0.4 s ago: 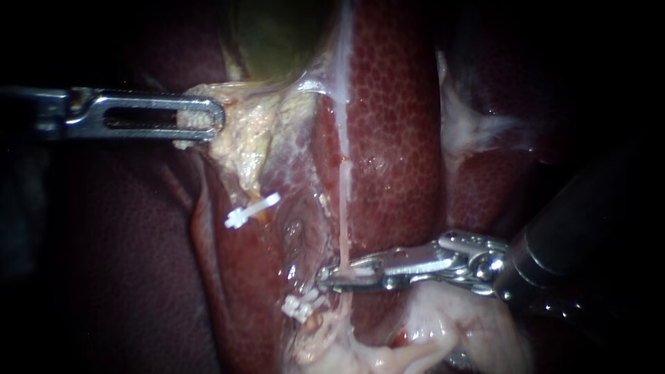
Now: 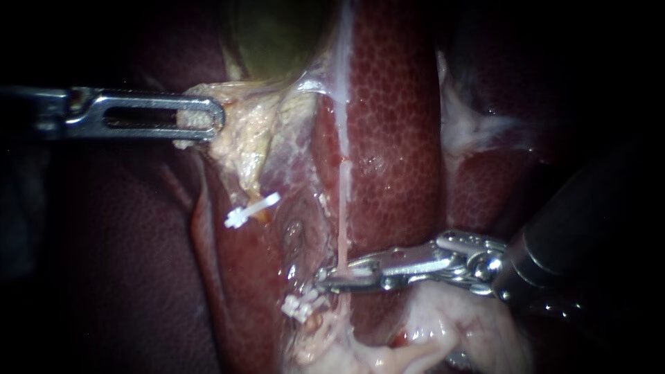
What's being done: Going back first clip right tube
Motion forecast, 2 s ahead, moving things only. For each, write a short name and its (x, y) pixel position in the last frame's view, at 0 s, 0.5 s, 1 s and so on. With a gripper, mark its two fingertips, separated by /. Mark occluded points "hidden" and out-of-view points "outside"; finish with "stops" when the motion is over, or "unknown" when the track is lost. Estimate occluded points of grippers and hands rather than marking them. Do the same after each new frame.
left gripper: (223, 114)/(219, 125) (223, 114)/(219, 125) (237, 123)/(232, 133) (250, 132)/(245, 142) (263, 140)/(258, 151)
right gripper: (318, 272)/(317, 285) (322, 251)/(318, 297) (350, 228)/(348, 279) (378, 204)/(379, 260) (406, 181)/(409, 242)

